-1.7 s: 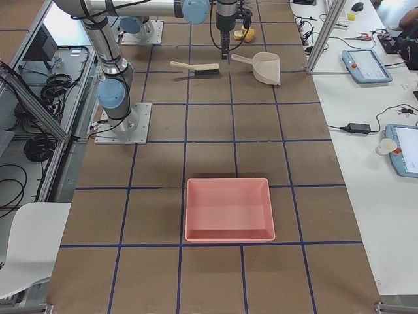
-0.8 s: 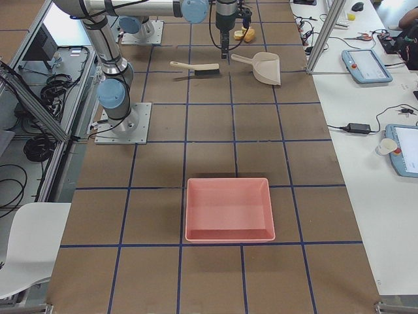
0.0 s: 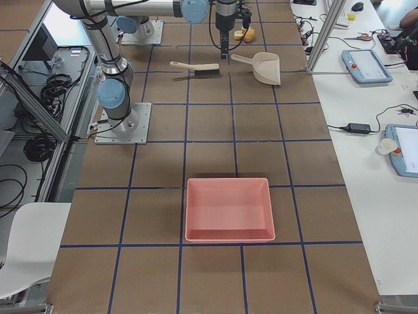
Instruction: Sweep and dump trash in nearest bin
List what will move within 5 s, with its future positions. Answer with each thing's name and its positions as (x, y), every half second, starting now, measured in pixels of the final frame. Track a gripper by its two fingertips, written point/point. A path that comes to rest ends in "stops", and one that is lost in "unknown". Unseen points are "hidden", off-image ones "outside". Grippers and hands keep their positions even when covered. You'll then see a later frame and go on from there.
beige dustpan: (264, 67) (264, 67) (264, 67) (264, 67) (264, 67) (264, 67) (266, 66) (267, 58) (265, 39) (264, 20) (257, 14)
robot's left gripper: (227, 3)/(225, 12) (237, 22)/(235, 31) (242, 41)/(240, 50) (239, 52)/(237, 61) (240, 54)/(237, 63) (238, 56)/(236, 64) (238, 60)/(237, 63) (242, 51)/(241, 54) (244, 28)/(244, 31) (240, 5)/(239, 8) outside
robot's right gripper: (223, 45)/(224, 58) (223, 45)/(224, 58) (223, 45)/(224, 58) (223, 45)/(224, 58) (223, 44)/(224, 58) (223, 45)/(224, 58) (222, 47)/(223, 60) (217, 49)/(218, 63) (206, 49)/(208, 62) (201, 47)/(204, 60) (195, 49)/(197, 61)

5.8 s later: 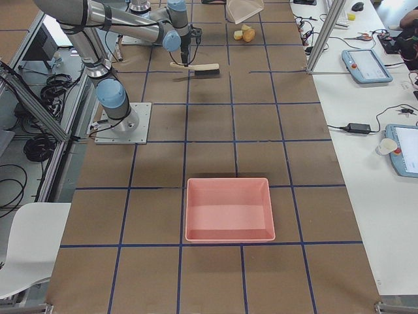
beige hand brush with black bristles: (200, 68) (200, 68) (200, 68) (200, 68) (201, 68) (210, 66) (218, 64) (228, 59) (233, 51) (231, 45) (226, 41)
beige dustpan: (244, 7) (241, 5) (242, 5) (245, 6) (247, 7) (247, 8) (247, 10) (246, 12) (244, 15) stops
robot's right gripper: (188, 55)/(187, 66) (183, 58)/(184, 68) (181, 61)/(184, 71) (181, 63)/(183, 73) (182, 65)/(183, 72) (185, 65)/(185, 68) (196, 65)/(197, 68) (211, 58)/(211, 61) (217, 47)/(216, 50) (215, 37)/(214, 39) (210, 33)/(208, 35)

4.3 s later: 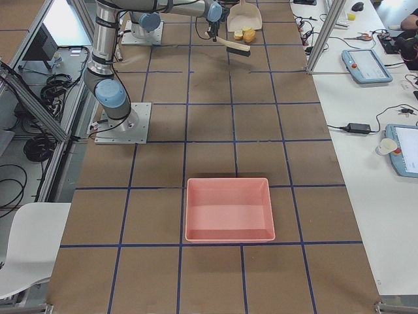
beige hand brush with black bristles: (234, 46) (228, 43) (225, 40) (228, 37) (231, 37) (234, 37) (236, 33) (236, 27) (237, 22) (241, 18) (247, 19)
orange-brown lump: (249, 35) (249, 36) (249, 37) (249, 37) (249, 36) (249, 36) (246, 29) (242, 20) (239, 10) (240, 9) (242, 12)
yellow sponge piece: (238, 35) (238, 35) (238, 35) (238, 35) (238, 35) (238, 34) (236, 32) (233, 30) stops
pale yellow bread piece: (246, 29) (246, 30) (246, 31) (245, 31) (245, 31) (245, 31) hidden hidden hidden (237, 24) (238, 25)
robot's right gripper: (217, 40)/(215, 43) (213, 35)/(211, 37) (209, 31)/(207, 33) (212, 29)/(211, 30) (216, 30)/(215, 31) (219, 30)/(217, 32) (222, 29)/(221, 32) (223, 28)/(223, 30) (224, 26)/(227, 27) (228, 23)/(231, 24) (234, 21)/(237, 23)

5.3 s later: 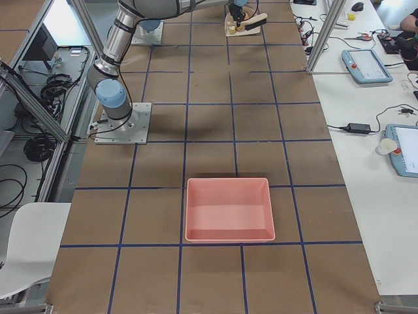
beige hand brush with black bristles: (251, 22) (239, 39) (225, 48) (210, 57) (211, 62) (211, 65) (210, 65) stops
beige dustpan: (242, 20) (243, 20) (244, 18) (244, 16) (245, 10) hidden hidden hidden hidden hidden hidden
orange-brown lump: (243, 14) (244, 16) (244, 14) (244, 12) (244, 5) hidden hidden hidden hidden hidden hidden
yellow sponge piece: (232, 29) (233, 29) (233, 27) (234, 26) (235, 17) hidden hidden hidden hidden hidden hidden
pale yellow bread piece: (239, 26) (240, 25) (240, 23) (240, 21) (242, 13) hidden hidden hidden hidden hidden hidden
robot's left gripper: (239, 2)/(235, 2) (238, 0)/(234, 1) outside outside outside outside outside outside outside outside outside
robot's right gripper: (235, 26)/(238, 28) (222, 38)/(223, 41) (199, 46)/(198, 48) (192, 54)/(192, 57) (192, 61)/(192, 64) (193, 63)/(194, 65) (192, 64)/(192, 66) (189, 62)/(189, 65) stops

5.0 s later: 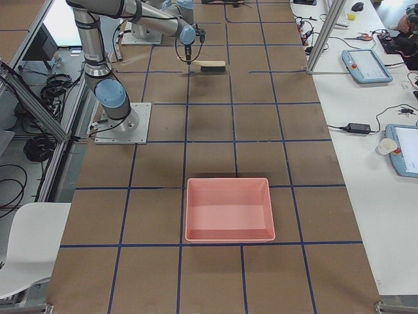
beige dustpan: hidden hidden hidden hidden hidden hidden hidden (258, 3) (262, 18) (264, 33) (265, 46)
robot's left gripper: outside outside outside outside outside outside outside outside outside (248, 12)/(246, 14) (248, 25)/(247, 28)
robot's right gripper: (189, 62)/(189, 65) (189, 61)/(189, 65) (190, 58)/(190, 65) (200, 54)/(200, 62) (208, 47)/(209, 55) (215, 42)/(217, 51) (220, 42)/(222, 54) (221, 42)/(222, 54) (220, 40)/(222, 53) stops

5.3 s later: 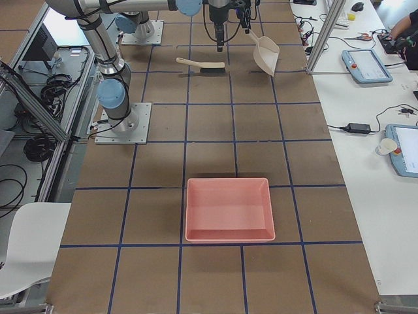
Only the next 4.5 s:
beige dustpan: (265, 53) (269, 59) (268, 62) (266, 64) (265, 65) (263, 67) (261, 68) stops
robot's left gripper: (248, 32)/(247, 35) (250, 42)/(249, 46) (248, 46)/(246, 50) (245, 47)/(244, 51) (243, 50)/(241, 54) (241, 52)/(240, 55) (237, 56)/(236, 59) (235, 57)/(235, 60) (237, 49)/(235, 58) (242, 28)/(241, 36)

